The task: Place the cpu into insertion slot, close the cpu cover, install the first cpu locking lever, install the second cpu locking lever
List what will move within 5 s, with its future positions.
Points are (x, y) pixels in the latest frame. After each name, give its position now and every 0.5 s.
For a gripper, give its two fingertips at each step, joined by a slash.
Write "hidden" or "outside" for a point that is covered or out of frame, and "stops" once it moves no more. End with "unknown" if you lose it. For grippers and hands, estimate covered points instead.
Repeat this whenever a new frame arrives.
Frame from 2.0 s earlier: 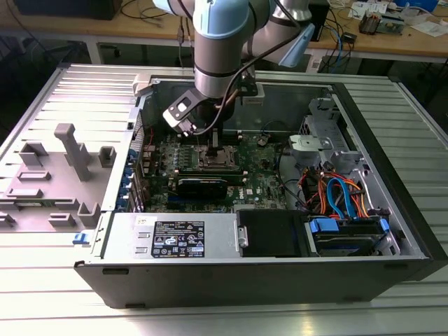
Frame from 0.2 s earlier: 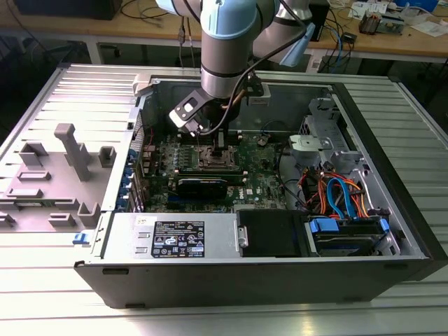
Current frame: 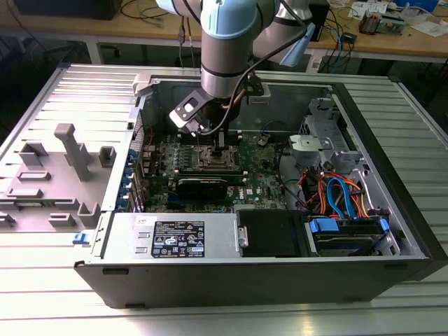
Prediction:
gripper: (216, 155)/(216, 154) (217, 149)/(216, 149) (217, 147)/(217, 147) (216, 147)/(216, 147) (214, 147)/(214, 147) (212, 144)/(212, 144) stops

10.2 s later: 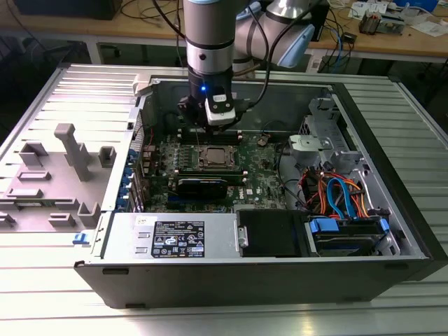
gripper: (211, 140)/(210, 140) (210, 140)/(210, 140) (210, 140)/(209, 140) (208, 140)/(208, 140) (197, 139)/(197, 139) (192, 136)/(191, 136) (190, 135)/(190, 135) (190, 135)/(190, 135) (190, 132)/(189, 132) stops

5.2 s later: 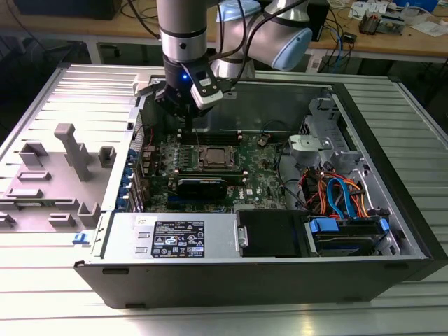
hooked metal CPU locking lever: (197, 138) (197, 138) (198, 138) (200, 137) (206, 138) stops
gripper: (190, 129)/(189, 129) (190, 129)/(190, 129) (193, 129)/(192, 129) (197, 129)/(197, 129) (202, 130)/(202, 130) (208, 131)/(207, 131) stops

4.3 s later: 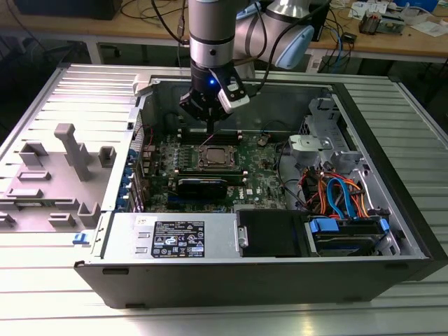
gripper: (210, 131)/(210, 131) (210, 132)/(210, 132) (210, 134)/(210, 134) (212, 134)/(212, 134) (215, 136)/(215, 136) (218, 137)/(217, 137) (219, 139)/(219, 139) (221, 140)/(221, 140) stops

